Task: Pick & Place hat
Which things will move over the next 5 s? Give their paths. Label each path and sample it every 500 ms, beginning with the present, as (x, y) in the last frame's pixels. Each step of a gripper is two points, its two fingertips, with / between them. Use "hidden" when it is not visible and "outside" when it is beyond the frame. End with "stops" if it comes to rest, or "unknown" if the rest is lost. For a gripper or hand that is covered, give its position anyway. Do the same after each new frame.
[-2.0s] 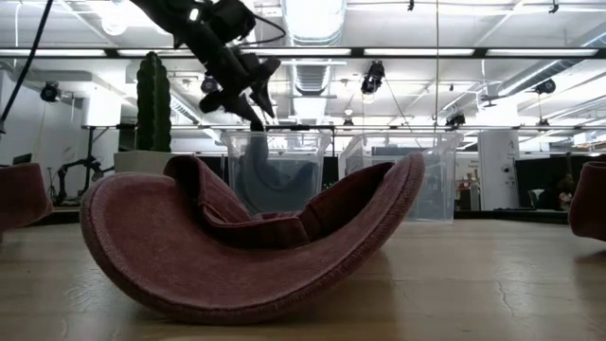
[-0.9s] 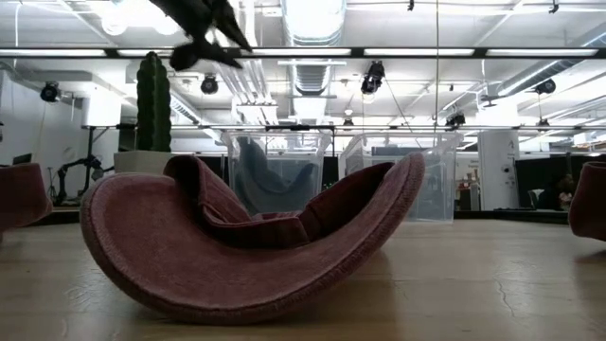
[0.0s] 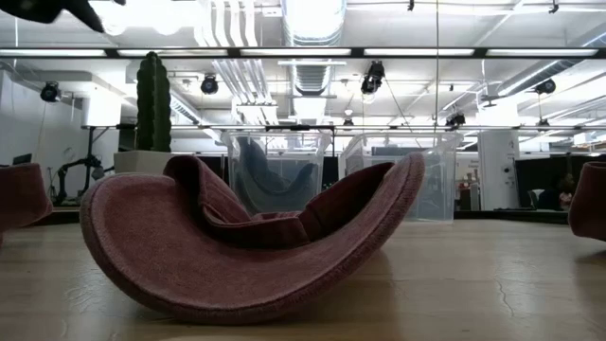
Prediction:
maroon visor hat: (17, 197) (17, 197) (17, 197) (17, 197) (17, 197) (19, 196) (26, 195) (45, 212) (56, 216) stops
robot's left gripper: (100, 23)/(120, 2) outside outside outside outside outside outside outside outside outside outside

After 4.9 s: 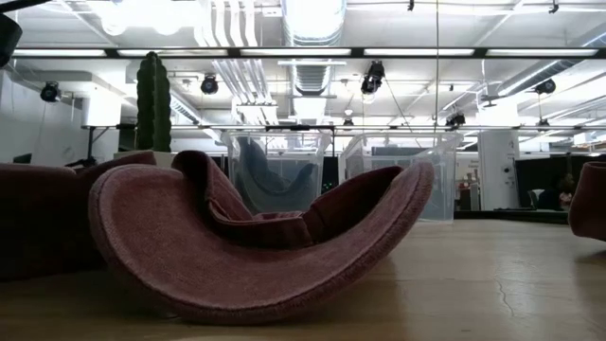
maroon visor hat: (60, 215) (57, 216) (56, 217) (49, 219) (59, 190) (90, 107) (140, 38) (220, 18) (270, 13) (284, 11) (295, 9)
robot's right gripper: outside outside outside outside outside outside outside outside outside outside/(356, 3) outside/(349, 11)

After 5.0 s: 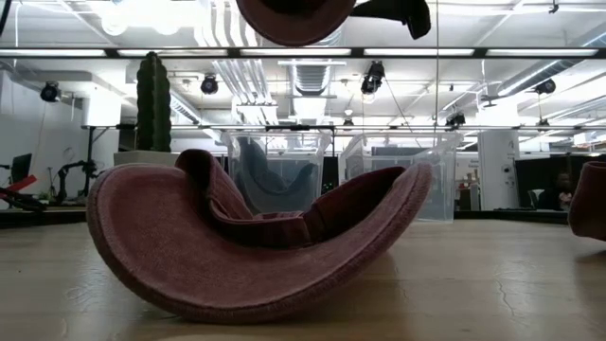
maroon visor hat: (295, 9) (308, 11) (311, 15) (311, 15) (311, 16) (313, 17) (332, 26) (364, 70) (381, 109) (390, 131) (395, 142)
robot's left gripper: outside outside outside outside outside (252, 0)/outside outside outside outside stops
robot's right gripper: outside/(349, 11) outside/(343, 5) outside outside outside outside (352, 5)/(352, 5) (385, 47)/(385, 47) (397, 93)/(397, 93) (405, 123)/(405, 123) (405, 125)/(408, 127)

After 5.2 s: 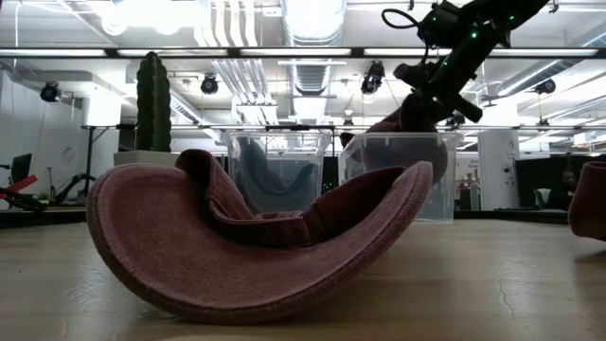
maroon visor hat: (398, 146) (401, 172) (390, 187) (390, 187) (390, 187) (392, 187) (396, 188) stops
robot's left gripper: outside outside outside outside (209, 7)/outside (207, 11)/outside (207, 14)/outside (209, 12)/outside (208, 15)/outside (207, 20)/(223, 4) (207, 19)/(223, 4)
robot's right gripper: (408, 128)/(413, 131) (409, 129)/(419, 134) (411, 128)/(420, 132) (411, 134)/(418, 137) (406, 147)/(409, 147) (410, 160)/(413, 159) (416, 170)/(419, 169) (406, 133)/(409, 133) (461, 60)/(464, 63) (590, 14)/(594, 18) outside

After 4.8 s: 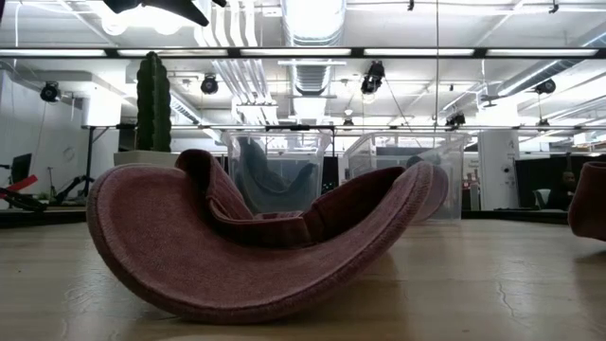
maroon visor hat: (592, 202) (592, 202) (592, 202) (592, 202) (591, 201) (580, 205) (565, 214) (510, 116) (463, 47) (438, 56) (411, 79)
robot's right gripper: outside outside outside outside outside outside outside outside (501, 48)/(501, 48) (472, 62)/(472, 62) (433, 61)/(433, 61)

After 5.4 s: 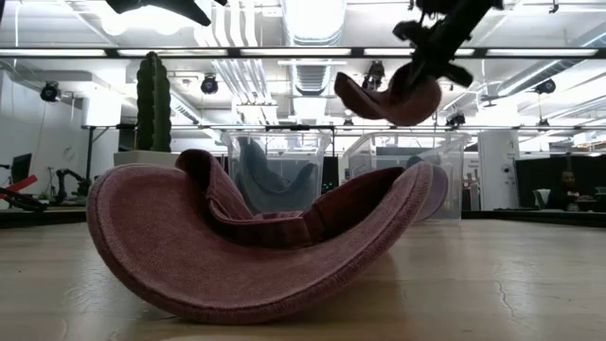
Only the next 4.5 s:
maroon visor hat: (390, 98) (396, 123) (398, 129) (397, 133) (402, 151) (403, 162) (403, 164) (403, 167) stops
robot's right gripper: (405, 91)/(405, 91) (406, 117)/(406, 117) (412, 125)/(412, 125) (409, 124)/(410, 125) (412, 125)/(419, 129) (421, 125)/(431, 129) (427, 108)/(437, 113) (415, 124)/(419, 126) (413, 157)/(415, 157) (416, 110)/(418, 111)

